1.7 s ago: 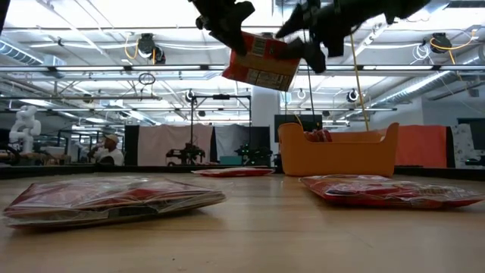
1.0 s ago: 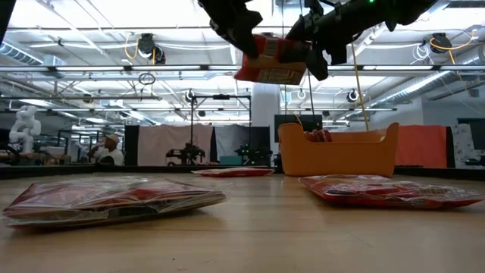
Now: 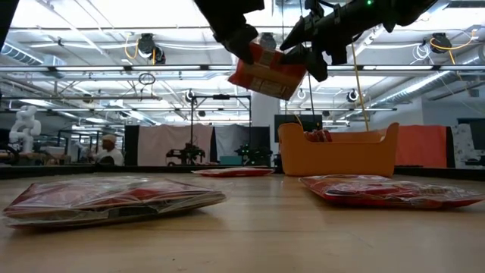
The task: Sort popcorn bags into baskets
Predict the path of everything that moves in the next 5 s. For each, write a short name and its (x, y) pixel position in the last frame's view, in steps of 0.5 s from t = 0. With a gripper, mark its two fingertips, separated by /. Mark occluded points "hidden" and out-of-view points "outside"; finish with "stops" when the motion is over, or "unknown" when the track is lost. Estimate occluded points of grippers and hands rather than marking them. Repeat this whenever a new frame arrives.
red popcorn bag: (268, 71) (269, 67) (268, 65) (266, 64) (291, 44) (318, 40) (334, 70) (335, 100) (335, 122) (334, 135) (335, 138)
robot's left gripper: (251, 61)/(252, 62) (256, 55)/(257, 56) (260, 51)/(260, 52) (258, 35)/(266, 39) (220, 26)/(232, 19) (202, 57)/(211, 53) (204, 70)/(213, 65) stops
robot's right gripper: (281, 50)/(281, 62) (281, 55)/(281, 63) (281, 58)/(282, 63) (279, 60)/(279, 62) (304, 42)/(305, 44) (328, 19)/(329, 21) (335, 59)/(337, 60) (336, 95)/(338, 96) (334, 110)/(336, 111) (336, 126)/(339, 127) (342, 115)/(344, 116)

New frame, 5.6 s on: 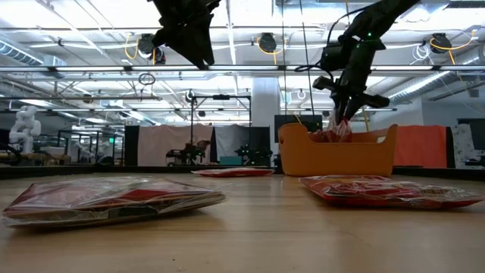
robot's left gripper: (205, 69)/(213, 65) (205, 69)/(213, 64) (205, 69)/(213, 64) (205, 69)/(213, 64) (205, 69)/(213, 64) (198, 83)/(206, 78) (161, 116)/(168, 108) (65, 146)/(60, 132) (35, 143)/(24, 127) (49, 153)/(8, 159) (47, 195)/(11, 205)
robot's right gripper: (338, 124)/(341, 125) (334, 127)/(338, 129) (325, 125)/(333, 128) (318, 133)/(325, 136) (314, 119)/(320, 122) (320, 58)/(325, 65) (342, 26)/(347, 35) (325, 11)/(331, 22) outside/(341, 3) outside outside

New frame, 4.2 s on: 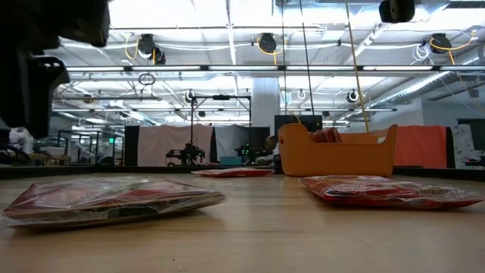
red popcorn bag: (114, 202) (114, 202) (114, 202) (148, 198) (160, 200) (163, 201) (187, 204) (206, 198) (231, 96) (224, 50) (225, 19)
robot's left gripper: (41, 140)/(15, 130) (49, 174)/(11, 183) (57, 196)/(22, 205) (107, 178)/(107, 178) (165, 156)/(165, 156) (133, 174)/(148, 159) (165, 212)/(198, 178) (209, 177)/(210, 176) (226, 65)/(226, 65) (221, 16)/(221, 16) outside
robot's right gripper: outside outside outside outside outside/(342, 1) outside/(327, 12) outside/(330, 8) outside/(330, 7) outside outside outside

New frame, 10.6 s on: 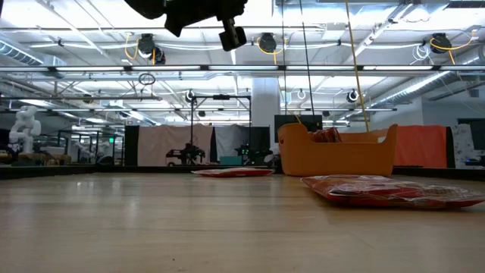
red popcorn bag: hidden hidden hidden hidden hidden hidden hidden hidden (336, 10) (315, 43) (303, 48)
robot's left gripper: outside outside outside outside outside outside outside (251, 7)/outside (244, 30)/(249, 8) (241, 38)/(247, 17) (241, 38)/(247, 16)
robot's right gripper: outside outside outside outside outside outside outside outside outside (317, 40)/(319, 41) (307, 49)/(308, 51)

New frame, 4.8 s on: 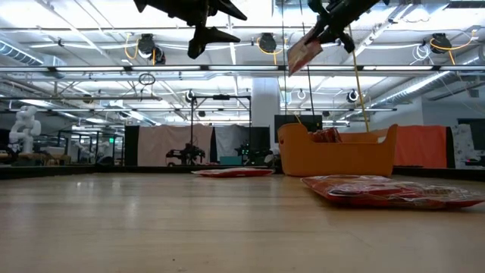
red popcorn bag: (304, 52) (301, 42) (323, 67) (340, 85) (342, 108) (344, 124) (344, 136) (345, 140) (340, 143) stops
robot's left gripper: (240, 40)/(246, 19) (240, 39)/(246, 17) (239, 41)/(246, 20) (238, 44)/(245, 26) (238, 44)/(245, 26) (238, 44)/(245, 26) (238, 44)/(245, 26) (237, 46)/(245, 28) stops
robot's right gripper: (305, 43)/(306, 45) (305, 34)/(306, 35) (321, 60)/(322, 61) (336, 79)/(337, 80) (340, 108)/(342, 108) (338, 121)/(340, 121) (336, 129)/(338, 129) (336, 132)/(339, 133) (331, 131)/(338, 132) (331, 131)/(332, 131) (328, 130)/(328, 130)

